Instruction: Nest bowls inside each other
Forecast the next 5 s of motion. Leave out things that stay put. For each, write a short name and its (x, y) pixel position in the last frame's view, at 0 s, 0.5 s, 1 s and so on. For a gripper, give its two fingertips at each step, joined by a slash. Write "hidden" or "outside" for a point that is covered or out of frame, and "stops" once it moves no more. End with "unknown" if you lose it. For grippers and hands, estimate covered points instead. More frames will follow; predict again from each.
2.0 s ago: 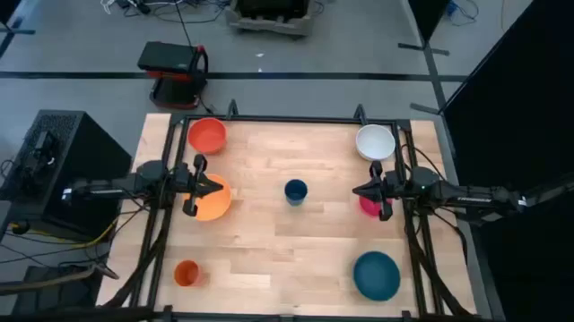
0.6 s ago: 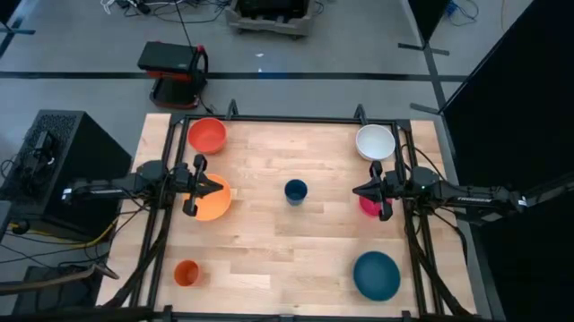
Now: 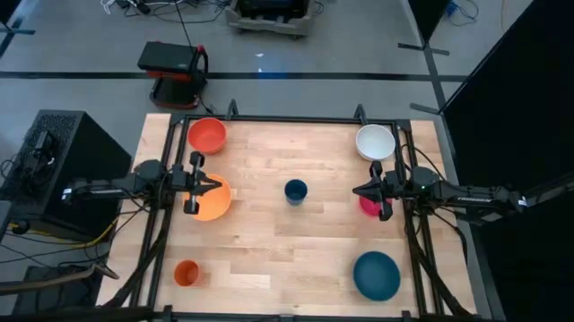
robot's left gripper: (222, 185)/(222, 186) (213, 179)/(213, 179) (201, 173)/(201, 173) (195, 166)/(195, 166) (186, 146)/(186, 146) (201, 133)/(201, 133) (202, 133)/(202, 133) (201, 144)/(206, 150) (197, 140)/(209, 156) (199, 139)/(209, 155) (209, 146)/(217, 161)
robot's right gripper: (353, 191)/(353, 191) (353, 191)/(353, 191) (353, 191)/(353, 191) (356, 183)/(356, 183) (368, 166)/(368, 166) (369, 158)/(369, 158) (357, 153)/(357, 153) (358, 148)/(358, 148) stops

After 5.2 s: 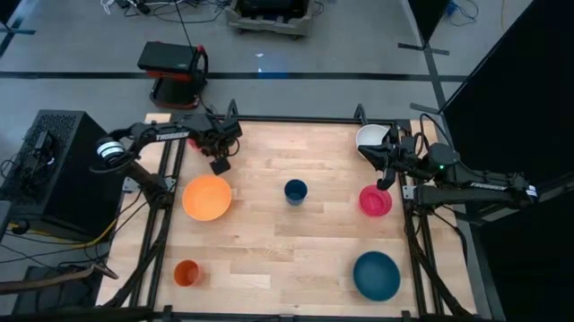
red bowl: (207, 135) (201, 139) (196, 136) (195, 138) (199, 160) (207, 177) (203, 186) (204, 191) stops
robot's left gripper: (210, 148)/(218, 162) (212, 152)/(215, 156) (211, 150)/(211, 150) (210, 157)/(210, 157) (197, 182)/(197, 182) (200, 198)/(200, 198) (203, 211)/(203, 211) (206, 215)/(206, 215) (206, 215)/(206, 216) (206, 212)/(206, 218) (211, 207)/(211, 218)

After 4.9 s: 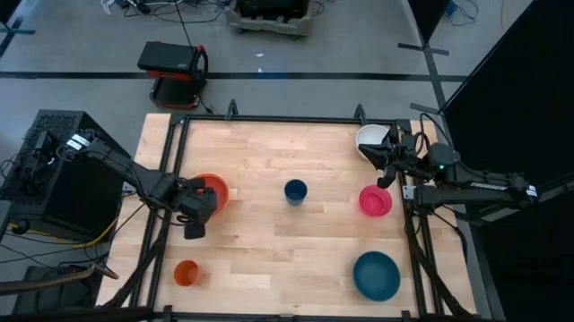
red bowl: (207, 194) (207, 194) (207, 194) (207, 194) (207, 194) (207, 195) (217, 192) (232, 192) (249, 197) (257, 186) (256, 186)
orange bowl: (206, 196) (206, 196) (206, 196) (206, 196) (206, 196) (206, 197) (217, 194) (232, 194) (249, 199) (256, 189) (255, 188)
robot's left gripper: (209, 209)/(208, 219) (222, 198)/(222, 211) (220, 192)/(221, 207) (212, 205)/(211, 222) (206, 210)/(206, 225) (209, 217)/(209, 223) (215, 219)/(215, 219) (232, 217)/(232, 217) (249, 220)/(249, 220) (255, 211)/(255, 213) (256, 204)/(256, 213)
robot's right gripper: (359, 146)/(359, 146) (361, 146)/(361, 146) (367, 144)/(367, 144) (367, 144)/(367, 144) (366, 145)/(366, 145) (366, 145)/(366, 145) (355, 154)/(355, 154) (335, 166)/(335, 166) (326, 172)/(326, 172) (318, 179)/(318, 178) (309, 186)/(310, 181)

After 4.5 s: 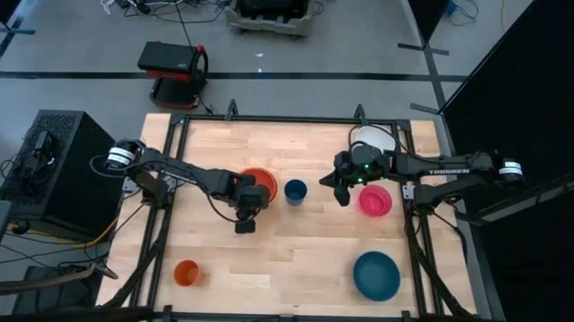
blue cup: (295, 192) (295, 192) (295, 192) (295, 192) (296, 194) (302, 196) (321, 182) (333, 175) (349, 165) (349, 167) (348, 170)
robot's left gripper: (255, 211)/(255, 213) (256, 204)/(256, 213) (255, 203)/(256, 214) (255, 202)/(256, 215) (255, 202)/(256, 214) (255, 202)/(256, 214) (256, 202)/(257, 214) (256, 202)/(257, 214) (260, 202)/(261, 214) stops
robot's right gripper: (318, 179)/(318, 178) (309, 186)/(310, 181) (303, 187)/(306, 181) (300, 184)/(303, 180) (299, 187)/(300, 185) (300, 189)/(300, 189) (321, 177)/(321, 177) (336, 165)/(336, 165) (348, 158)/(348, 158) (354, 161)/(354, 161) (349, 163)/(352, 161)

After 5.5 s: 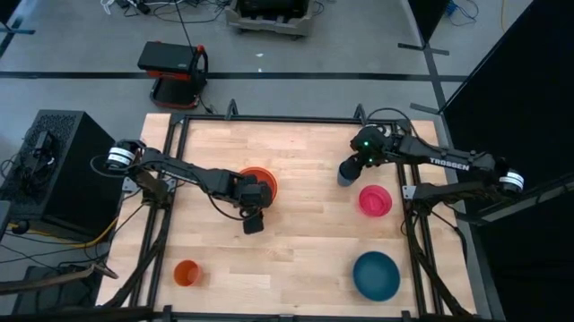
red bowl: (256, 186) (264, 185) (272, 184) (280, 182) (283, 184) (287, 186) stops
orange bowl: (255, 188) (263, 187) (271, 185) (279, 184) (283, 186) (287, 188) stops
robot's left gripper: (262, 204)/(263, 216) (261, 208)/(262, 213) (272, 208)/(272, 208) (281, 207)/(281, 207) (285, 211)/(285, 211) (298, 199)/(297, 208) (307, 179)/(307, 196) (302, 159)/(303, 174) (291, 153)/(293, 167) stops
robot's right gripper: (345, 163)/(352, 157) (348, 142)/(355, 137) (354, 130)/(360, 127) (354, 130)/(360, 127) (354, 130)/(360, 127) (355, 132)/(361, 128) (361, 144)/(367, 139) (373, 158)/(379, 152) (374, 166)/(380, 159) stops

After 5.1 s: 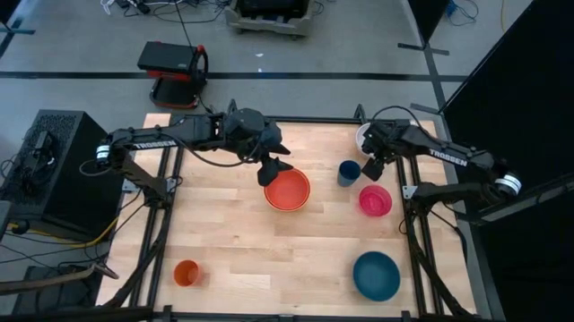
white bowl: (375, 140) (375, 140) hidden hidden (376, 134) (336, 116) (297, 151) (289, 174) (291, 169) (291, 176) (291, 182)
robot's left gripper: (289, 154)/(291, 167) (289, 153)/(291, 166) (288, 153)/(291, 166) (288, 154)/(291, 167) (288, 155)/(290, 167) (281, 135)/(284, 147) (251, 118)/(255, 130) (242, 127)/(246, 137) stops
robot's right gripper: (371, 164)/(377, 156) (371, 161)/(376, 151) (370, 164)/(375, 154) (373, 163)/(374, 160) (374, 150)/(374, 150) (336, 142)/(336, 142) (298, 169)/(298, 169) (293, 187)/(293, 187) (294, 189)/(294, 189) (295, 198)/(295, 198) (297, 203)/(297, 203)

